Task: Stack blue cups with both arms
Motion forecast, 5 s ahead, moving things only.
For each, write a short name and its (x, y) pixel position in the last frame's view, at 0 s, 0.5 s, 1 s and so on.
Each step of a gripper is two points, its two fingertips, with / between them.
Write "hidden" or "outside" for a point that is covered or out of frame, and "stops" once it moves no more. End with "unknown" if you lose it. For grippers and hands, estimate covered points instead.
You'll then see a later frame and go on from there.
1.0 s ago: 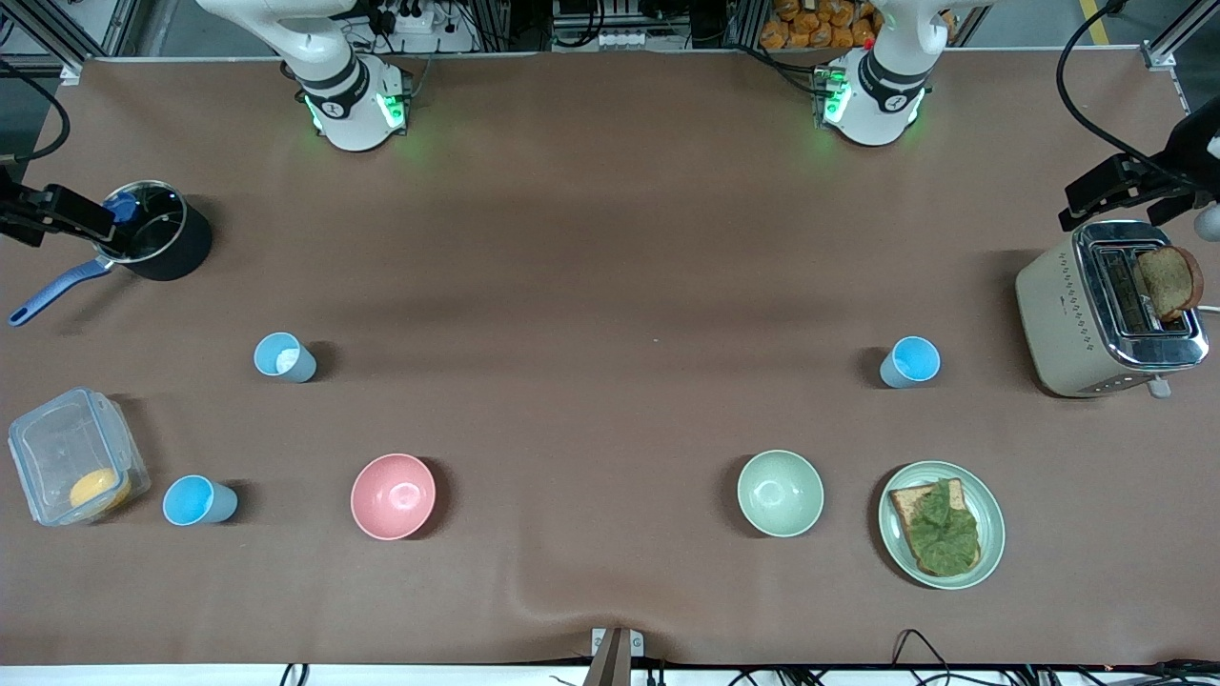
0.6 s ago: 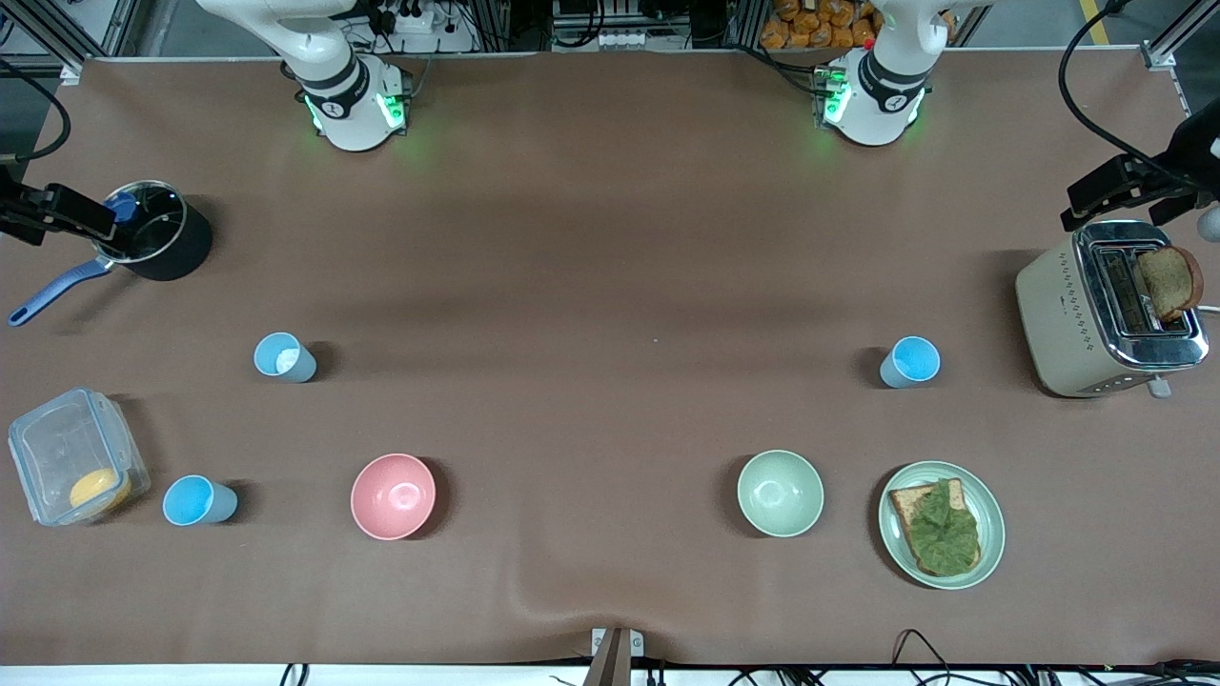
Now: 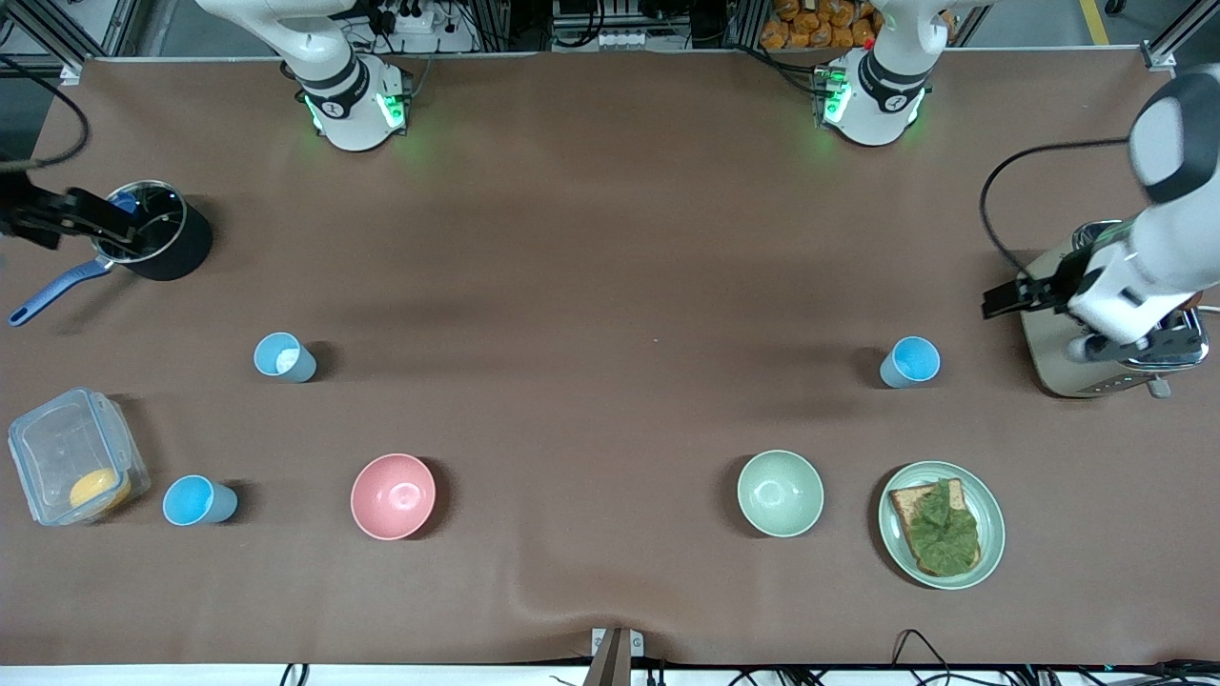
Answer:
light blue cup: (284, 356) (284, 356) (284, 356) (286, 358) (290, 358) (306, 355) (318, 353) hidden hidden hidden hidden
blue cup: (909, 362) (909, 362) (909, 362) (909, 362) (910, 362) (913, 359) (906, 353) (862, 334) (818, 316) (774, 305) (719, 300)
robot's left gripper: (988, 313)/(1052, 307) (952, 345)/(1008, 338) (921, 346)/(972, 342) (911, 360)/(961, 357) (914, 363)/(940, 361) (930, 373)/(931, 373) (937, 351)/(938, 351) (913, 342)/(915, 342) (845, 316)/(846, 316) (792, 303)/(794, 303) (754, 300)/(756, 300)
robot's right gripper: (62, 243)/(138, 247) (181, 318)/(248, 317) (249, 350)/(304, 350) (270, 345)/(322, 345) (295, 343)/(312, 342) (302, 339)/(303, 339) (359, 335)/(361, 335) (512, 317)/(513, 317) (591, 321)/(592, 321) (587, 319)/(609, 322) (556, 295)/(611, 303)

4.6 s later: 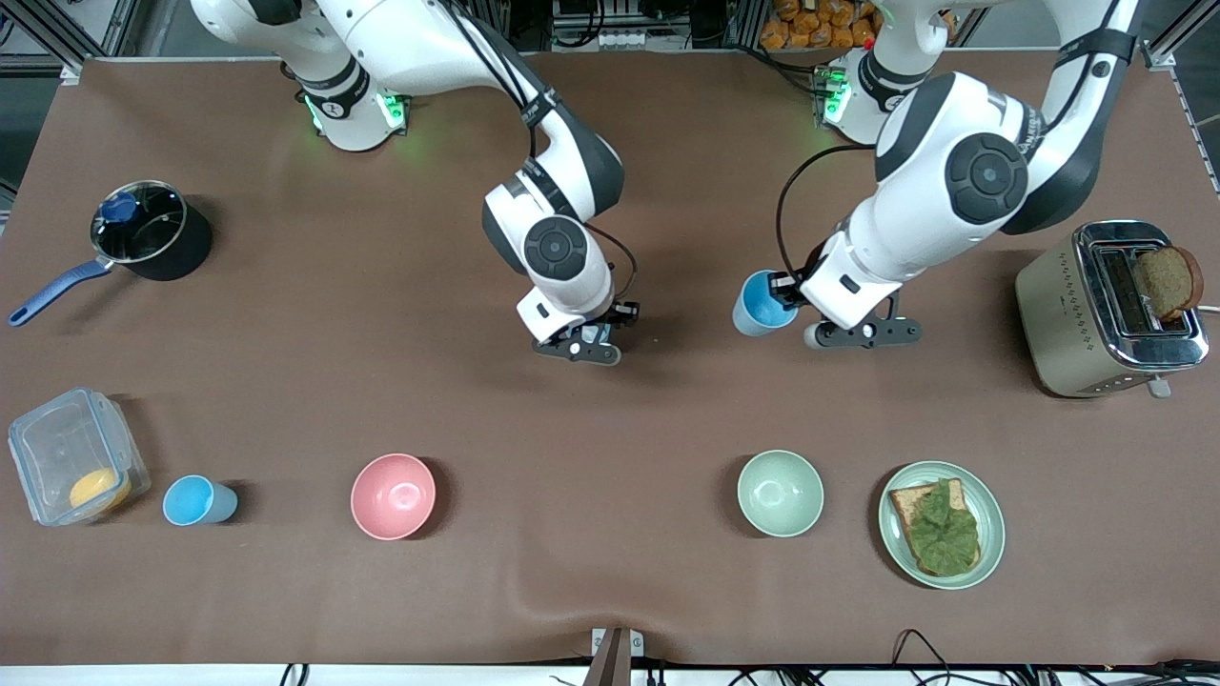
blue cup: (764, 303) (706, 300) (648, 296) (598, 299) (585, 310) (587, 318) stops
robot's left gripper: (785, 304)/(787, 304) (743, 298)/(745, 298) (671, 293)/(672, 293) (620, 296)/(621, 296) (604, 304)/(606, 304) (605, 314)/(606, 314) (600, 336)/(637, 334) (785, 323)/(858, 313) (910, 292)/(988, 290) (978, 273)/(1059, 275) (981, 270)/(1062, 272)
robot's right gripper: (587, 319)/(617, 323) (536, 289)/(593, 299) (440, 284)/(502, 293) (309, 292)/(372, 299) (92, 261)/(161, 268) (84, 270)/(153, 277) (91, 266)/(161, 272) (87, 260)/(158, 266) (85, 255)/(157, 260) stops

